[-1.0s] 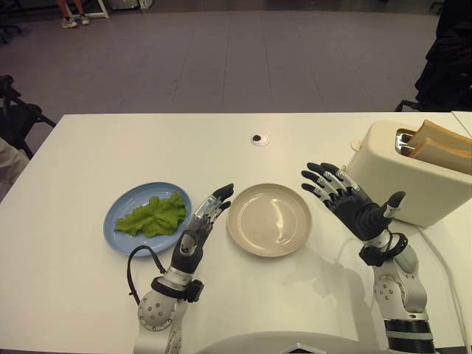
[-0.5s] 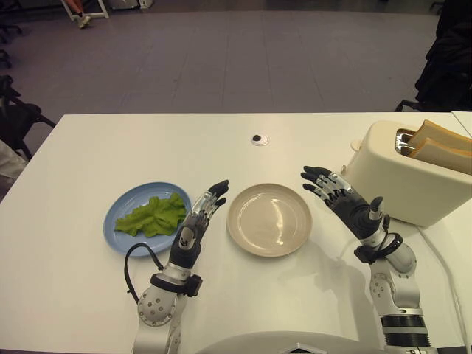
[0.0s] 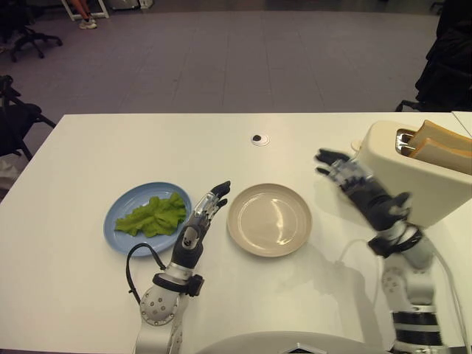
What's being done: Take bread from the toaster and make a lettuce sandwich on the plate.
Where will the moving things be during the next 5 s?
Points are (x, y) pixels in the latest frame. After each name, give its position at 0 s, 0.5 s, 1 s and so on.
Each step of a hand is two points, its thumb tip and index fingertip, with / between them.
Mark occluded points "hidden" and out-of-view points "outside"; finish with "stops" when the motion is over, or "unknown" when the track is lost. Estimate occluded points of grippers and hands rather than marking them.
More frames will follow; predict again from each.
bread slice: (441, 164) (440, 163) (440, 162) (441, 72) (281, 201) (267, 219) stops
green lettuce leaf: (153, 216) (153, 216) (153, 216) (153, 216) (153, 216) (153, 216) (150, 215) (153, 181) (206, 197) (259, 212) (269, 215)
left robot hand: (187, 241)/(229, 182) (201, 242)/(242, 182) (203, 240)/(244, 183) (199, 237)/(239, 179) (179, 230)/(221, 165) (164, 209)/(149, 173) (139, 223)/(136, 207) (138, 192)/(131, 174) (192, 205)/(187, 181) (245, 217)/(244, 188) (257, 230)/(259, 184)
right robot hand: (406, 195)/(320, 150) (439, 161)/(445, 131) (441, 156)/(443, 142) outside (288, 186)/(278, 168) (283, 181)/(267, 173) (291, 182)/(265, 167) (298, 176)/(271, 160) (311, 170)/(281, 154) (323, 164)/(292, 147) (414, 126)/(410, 95)

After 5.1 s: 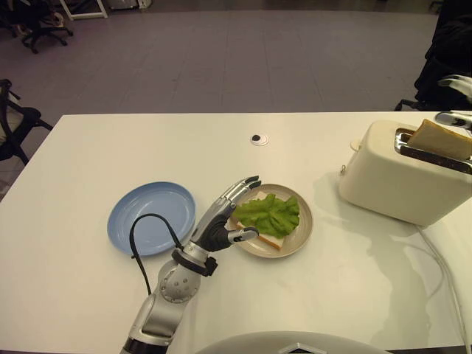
bread slice: (265, 220) (265, 220) (265, 220) (266, 220) (266, 222) (267, 223) (268, 223) (268, 223) (262, 191) (260, 165) (260, 165)
bread slice: (440, 146) (426, 123) (413, 101) (380, 115) (334, 154) (289, 194) (271, 210) (271, 208) (266, 176) (263, 152) (263, 152)
green lettuce leaf: (269, 215) (269, 215) (269, 215) (270, 216) (271, 218) (272, 220) (273, 221) (274, 220) (268, 185) (265, 160) (265, 160)
beige plate: (271, 221) (271, 221) (271, 221) (271, 221) (271, 221) (272, 221) (273, 221) (272, 221) (266, 189) (263, 164) (263, 164)
left robot hand: (257, 233)/(260, 182) (256, 232)/(259, 182) (254, 231)/(258, 182) (258, 239)/(262, 190) (267, 254)/(270, 205) (275, 268)/(277, 220) (280, 274)/(281, 226) (223, 291)/(226, 282) (246, 235)/(248, 223) (241, 214)/(248, 185) (182, 227)/(220, 170)
right robot hand: (437, 117)/(440, 83) (432, 101)/(429, 70) (427, 84)/(419, 58) (400, 88)/(387, 70) (358, 106)/(339, 98) (316, 124)/(291, 126) (330, 125)/(280, 114) (327, 286)/(313, 277) (286, 237)/(280, 226) (293, 204)/(276, 178) (369, 198)/(304, 167)

